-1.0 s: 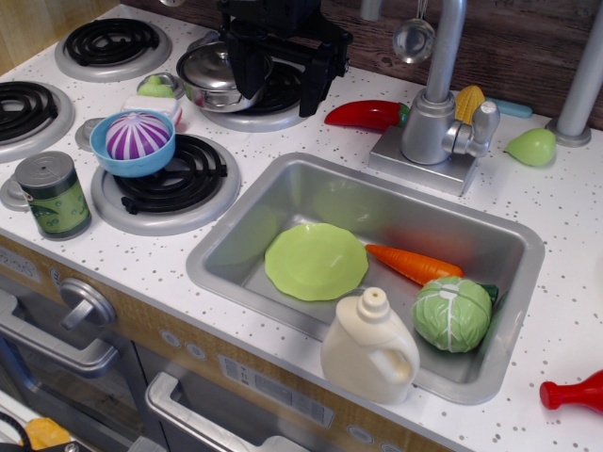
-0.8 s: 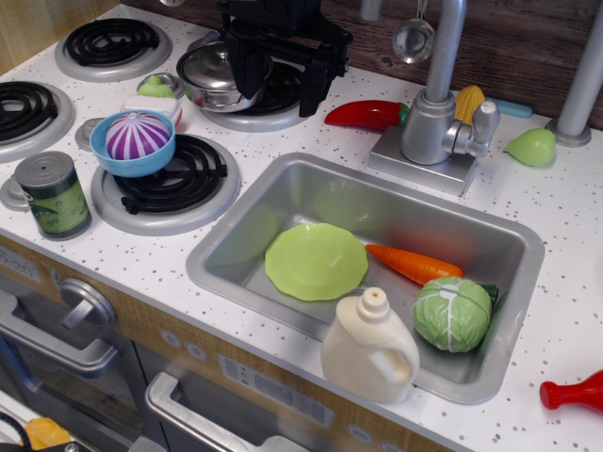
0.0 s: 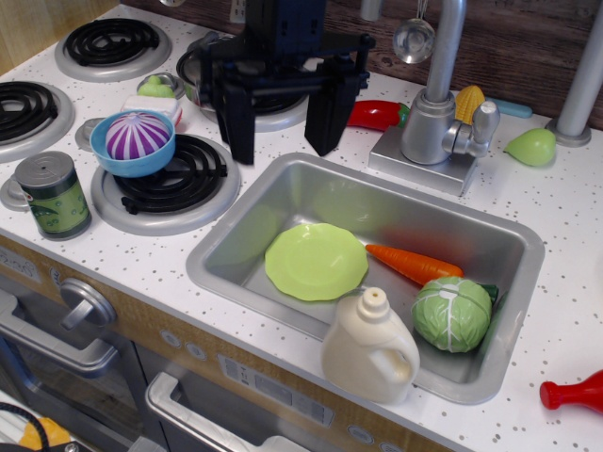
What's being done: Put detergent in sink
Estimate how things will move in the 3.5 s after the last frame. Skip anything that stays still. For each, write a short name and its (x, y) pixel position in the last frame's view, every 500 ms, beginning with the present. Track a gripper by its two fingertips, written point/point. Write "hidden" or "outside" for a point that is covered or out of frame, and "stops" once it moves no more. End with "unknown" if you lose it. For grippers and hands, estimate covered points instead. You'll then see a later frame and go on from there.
cream detergent bottle: (370, 347) (370, 347) (370, 347) (370, 347) (370, 347) (355, 321) (365, 300) (348, 297)
black robot gripper: (245, 163)/(323, 154) (322, 255)/(381, 213) (382, 309)/(430, 252) (375, 337)/(420, 281) (373, 368)/(408, 325) (357, 328)/(394, 293) (367, 308)/(399, 278) (346, 307)/(377, 278)

